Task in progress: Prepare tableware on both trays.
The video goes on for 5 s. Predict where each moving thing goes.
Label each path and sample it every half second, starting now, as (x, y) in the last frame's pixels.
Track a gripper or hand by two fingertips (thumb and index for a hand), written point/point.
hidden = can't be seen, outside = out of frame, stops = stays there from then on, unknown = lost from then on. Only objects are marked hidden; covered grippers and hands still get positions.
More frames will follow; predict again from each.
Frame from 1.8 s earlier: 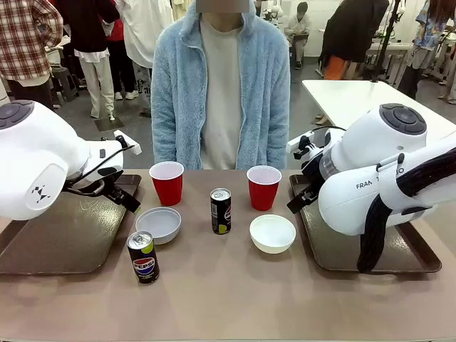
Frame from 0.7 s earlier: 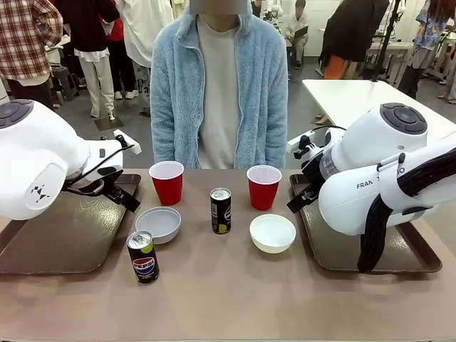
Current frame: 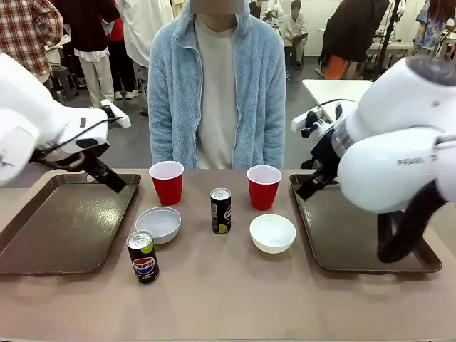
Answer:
red plastic cup: (167, 183) (167, 183) (167, 183) (167, 183) (167, 183) (167, 183) (167, 183) (167, 183) (167, 183) (175, 172) (184, 150)
hand on the left: outside outside outside outside outside outside outside (171, 162)/(145, 172) (182, 176)/(150, 184) (186, 163)/(163, 181) (190, 143)/(180, 166)
robot's left gripper: (122, 191)/(98, 173) (64, 214)/(40, 196) (53, 218)/(28, 201) (19, 176)/(10, 185) outside outside outside stops
robot's right gripper: (327, 180)/(302, 198) (399, 212)/(371, 233) (414, 216)/(385, 237) (451, 222)/(434, 214) outside outside outside outside outside (444, 202)/(420, 164) (352, 206)/(316, 183)

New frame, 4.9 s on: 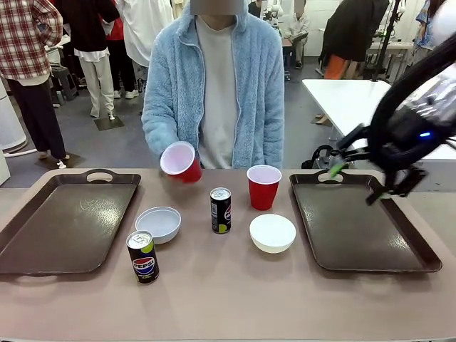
red plastic cup: (181, 162) (198, 101) (164, 111) (108, 162) (106, 179) stops
red plastic cup: (264, 187) (264, 187) (264, 187) (264, 187) (264, 187) (264, 187) (264, 187) (264, 187) (264, 187) (264, 187) (284, 187)
white bowl: (272, 234) (272, 234) (272, 234) (272, 234) (272, 234) (270, 234) (268, 234) (265, 208) (297, 188) (343, 175) (370, 187)
hand on the left: (190, 152)/(173, 178) (191, 103)/(206, 120) (165, 112)/(167, 126) (129, 156)/(95, 169) (122, 172)/(92, 176) (114, 154)/(100, 152) outside outside outside outside outside
hand on the right: outside outside outside outside outside outside outside outside (252, 152)/(256, 157) (254, 165)/(272, 178) (271, 176)/(302, 191)
robot's right gripper: (369, 204)/(333, 177) (323, 213)/(288, 200) (324, 212)/(289, 200) (311, 228)/(276, 227) (291, 234)/(286, 233) (289, 233)/(286, 233) (289, 232)/(288, 232) (288, 205)/(287, 205) (312, 193)/(311, 192) (374, 170)/(373, 169) (390, 199)/(389, 199)

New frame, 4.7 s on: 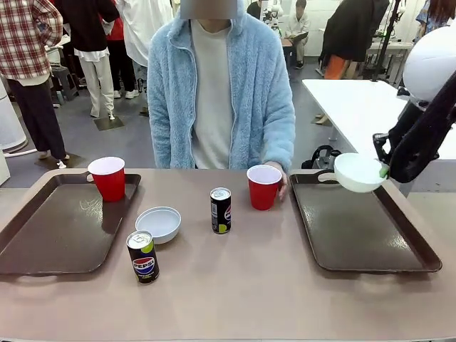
red plastic cup: (264, 187) (297, 186) (331, 185) (345, 186) stops
white bowl: (361, 172) (377, 197) (393, 222) (402, 232) (383, 212) (355, 219) (356, 225) stops
hand on the right: (255, 175)/(282, 192) (282, 176)/(315, 189) (309, 178)/(347, 186) (322, 170)/(357, 171) (302, 166)/(316, 166) outside outside outside outside outside outside
robot's right gripper: (385, 178)/(384, 177) (389, 204)/(388, 204) (404, 225)/(403, 225) (441, 233)/(439, 233) (408, 213)/(406, 213) (379, 222)/(378, 222) (392, 227)/(366, 219) (397, 219)/(362, 210) (404, 199)/(362, 193) (407, 199)/(365, 193) (408, 200)/(366, 193)

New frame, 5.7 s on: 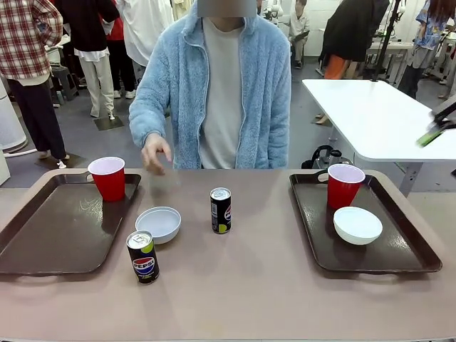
black Pepsi can: (143, 257) (143, 257) (144, 253) (189, 137) (209, 86) (223, 51) (194, 97) (141, 157) (95, 198) (98, 202) (98, 202)
hand on the left: (170, 160)/(162, 173) (164, 218)/(127, 234) (158, 242)/(129, 249) (182, 129)/(193, 146) (197, 78)/(219, 94) (211, 42)/(234, 56) (184, 83)/(198, 104) (141, 142)/(133, 162) (108, 189)/(78, 193) (100, 157)/(79, 156) outside
robot's left gripper: outside (36, 165)/(5, 174) (83, 169)/(48, 172) (81, 185)/(48, 182) outside outside (43, 206)/(16, 197) (63, 215)/(38, 201) outside (29, 242)/(4, 224) (122, 196)/(88, 190)
robot's right gripper: (455, 177)/(421, 147) outside outside outside stops

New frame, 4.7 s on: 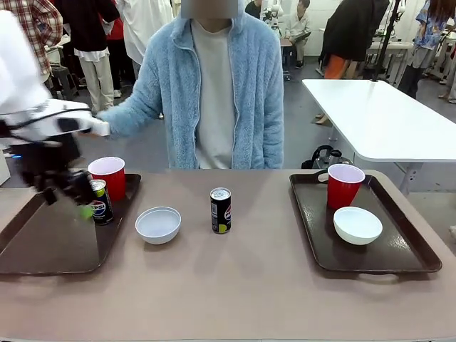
light grey bowl: (158, 225) (158, 225) (158, 225) (158, 225) (158, 225) (158, 225) (157, 226) (137, 205) (97, 184) (63, 191) (60, 210)
black Pepsi can: (221, 211) (221, 211) (221, 211) (221, 211) (221, 211) (221, 211) (221, 211) (221, 211) (221, 211) (226, 197) (264, 176)
hand on the right: outside outside outside outside outside outside (247, 149)/(250, 154) (236, 168)/(246, 181) (220, 193)/(233, 210) (217, 185)/(224, 199) (254, 168)/(267, 178)
robot's left gripper: (81, 219)/(49, 206) (130, 194)/(96, 190) (129, 194)/(95, 189) (147, 208)/(115, 203) (140, 219)/(132, 218) (138, 229)/(136, 228) (141, 224)/(139, 223) (132, 205)/(130, 205) (78, 185)/(76, 185) (38, 189)/(36, 189) (41, 216)/(39, 216)

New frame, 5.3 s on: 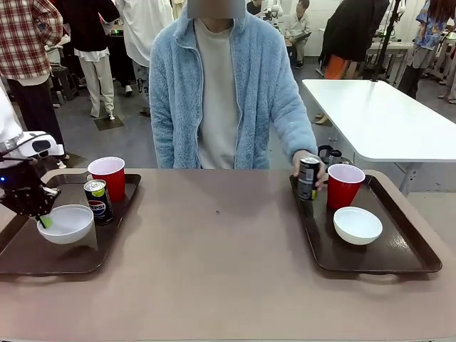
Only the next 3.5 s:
light grey bowl: (66, 224) (66, 230) (66, 234) stops
black Pepsi can: (309, 178) (312, 187) (314, 194) stops
hand on the right: (295, 175)/(319, 178) (294, 174)/(318, 176) (285, 172)/(304, 174) (261, 170)/(266, 175) outside outside outside outside
robot's left gripper: (46, 225)/(44, 225) (56, 233)/(39, 234) (55, 217)/(33, 218) (57, 189)/(19, 190) (57, 185)/(19, 186) (50, 173)/(17, 181) (6, 154)/(2, 181) outside

